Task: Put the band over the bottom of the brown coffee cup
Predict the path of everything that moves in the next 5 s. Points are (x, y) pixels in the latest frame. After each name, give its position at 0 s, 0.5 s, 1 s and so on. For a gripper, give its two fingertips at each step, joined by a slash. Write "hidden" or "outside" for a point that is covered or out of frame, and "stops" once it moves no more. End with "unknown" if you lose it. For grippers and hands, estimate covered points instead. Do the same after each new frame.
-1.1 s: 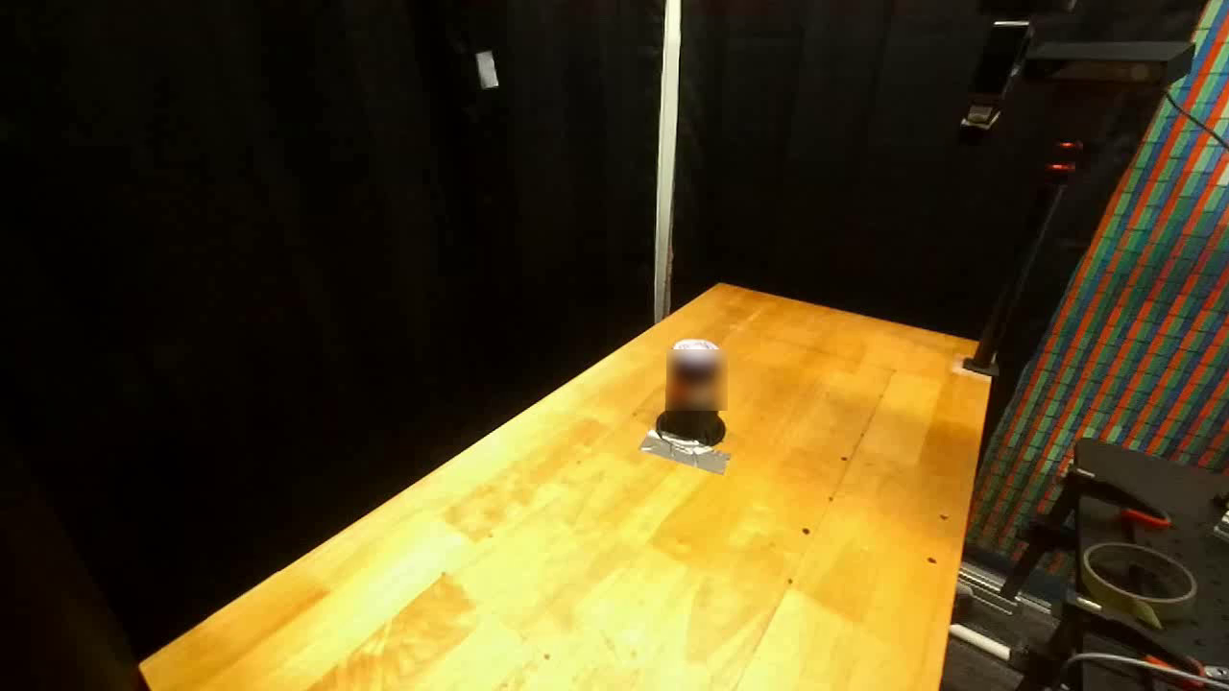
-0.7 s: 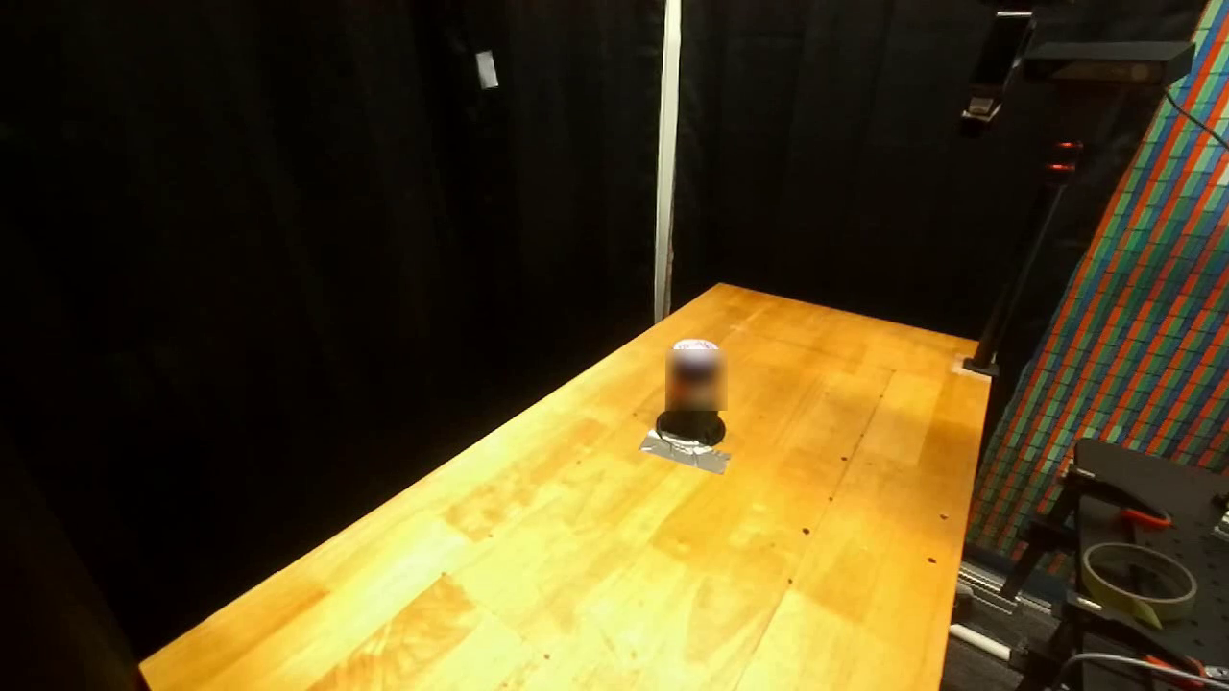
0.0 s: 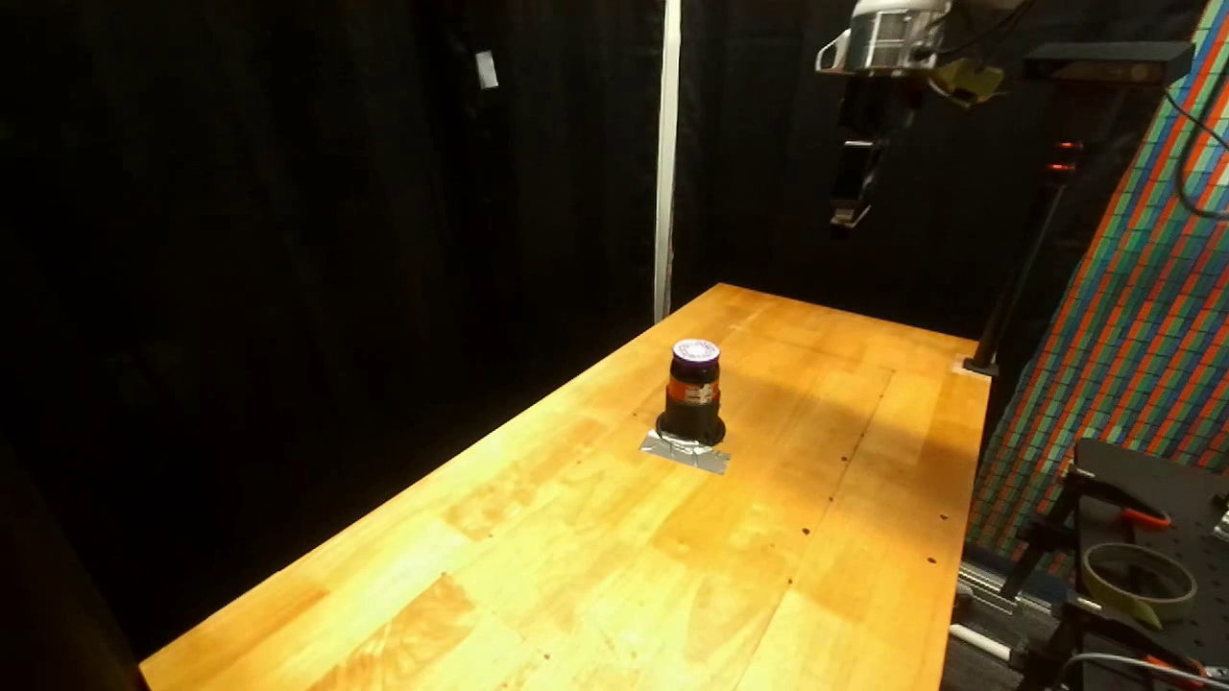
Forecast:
rubber band: (851, 217) (736, 281) (691, 298) (684, 322) (679, 345) (688, 356) (697, 367) stops
gripper: (855, 225)/(842, 238) (745, 286)/(728, 306) (704, 303)/(683, 322) (690, 332)/(667, 351) (688, 354)/(663, 374) (696, 358)/(670, 380) (724, 364)/(700, 394) (733, 369)/(709, 402) (740, 369)/(715, 404) (738, 370)/(711, 408) (738, 348)/(706, 385)

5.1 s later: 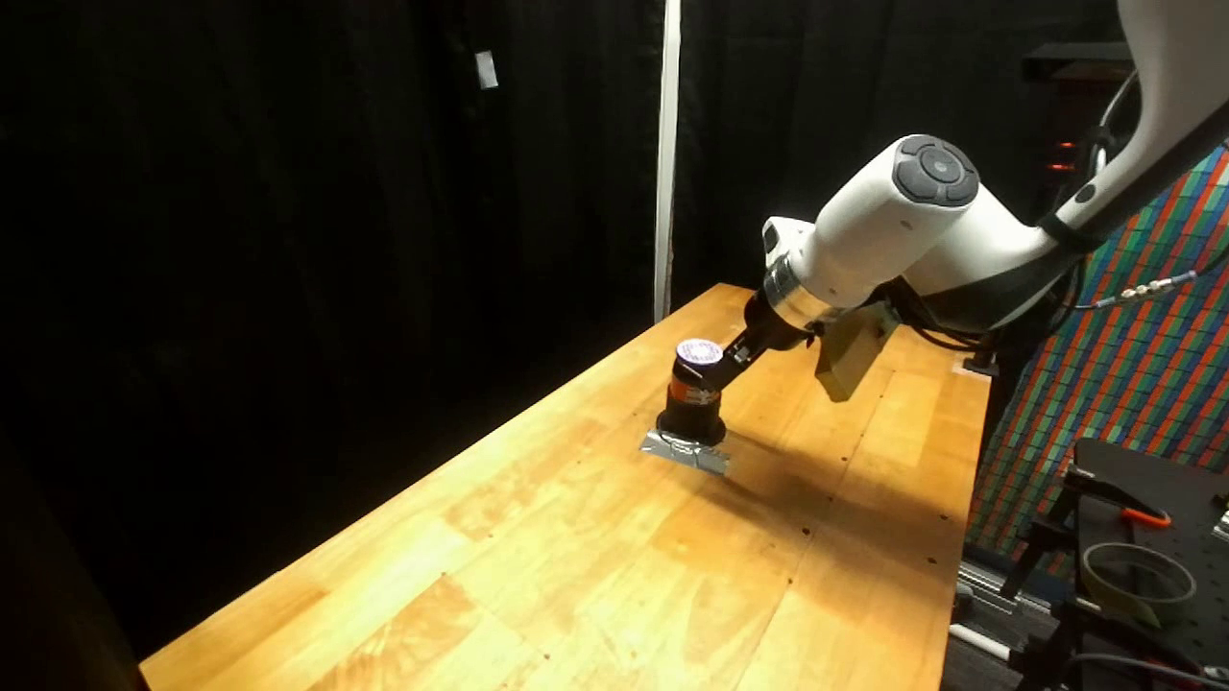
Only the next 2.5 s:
gripper: (739, 349)/(705, 386) (749, 362)/(712, 399) (744, 376)/(725, 392) (745, 397)/(742, 400) (759, 407)/(756, 409) (778, 416)/(771, 422)

